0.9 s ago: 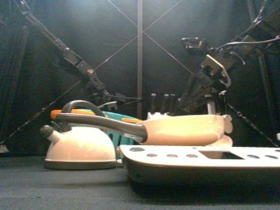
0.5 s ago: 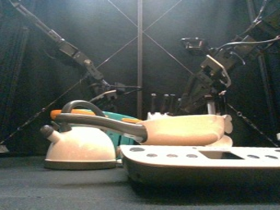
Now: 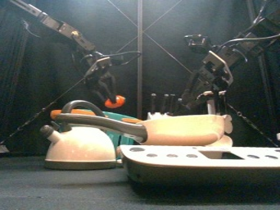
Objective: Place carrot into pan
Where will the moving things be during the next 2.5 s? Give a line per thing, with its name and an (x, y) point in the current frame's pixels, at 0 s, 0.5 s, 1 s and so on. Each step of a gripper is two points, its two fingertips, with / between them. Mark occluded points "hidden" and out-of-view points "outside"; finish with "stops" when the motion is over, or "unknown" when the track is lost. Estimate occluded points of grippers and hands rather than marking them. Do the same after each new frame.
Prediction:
orange toy carrot: (115, 102) (114, 75) (137, 66) (162, 78) (176, 101) (178, 115)
left gripper: (114, 103)/(108, 103) (111, 75)/(103, 76) (136, 64)/(126, 71) (161, 75)/(148, 83) (173, 97)/(158, 104) (175, 109)/(158, 116)
right gripper: (186, 110)/(182, 104) (196, 107)/(191, 101) (198, 109)/(192, 103) stops

